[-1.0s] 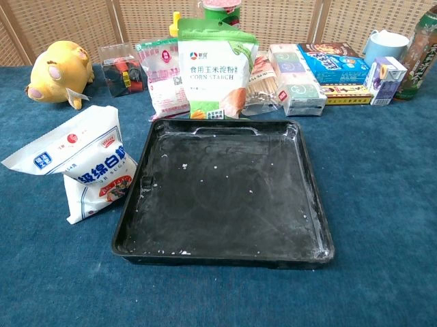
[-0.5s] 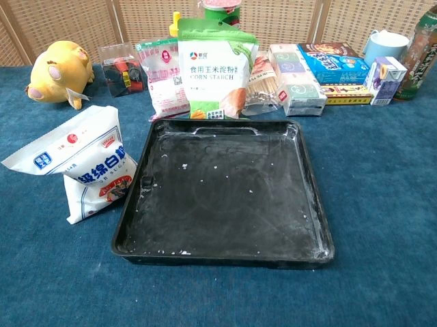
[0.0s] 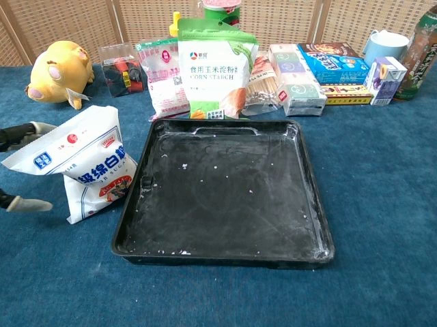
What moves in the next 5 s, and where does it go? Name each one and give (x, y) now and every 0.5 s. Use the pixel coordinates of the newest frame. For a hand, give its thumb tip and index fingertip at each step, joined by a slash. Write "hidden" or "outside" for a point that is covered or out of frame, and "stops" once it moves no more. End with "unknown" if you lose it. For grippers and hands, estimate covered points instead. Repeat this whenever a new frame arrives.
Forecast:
white sugar bag: (86, 161) (89, 162) (87, 154) (82, 123) (98, 106) (152, 110) (166, 106) (150, 99) (125, 96) (92, 116) (86, 143)
left robot hand: (52, 206)/(64, 131) (102, 204)/(107, 144) (102, 174)/(109, 138) (84, 144)/(100, 101) (72, 117)/(106, 81) (141, 104)/(163, 70) (162, 89)/(183, 60) (142, 87)/(165, 55) (110, 101)/(131, 61) (79, 136)/(95, 94) (80, 157)/(92, 123)

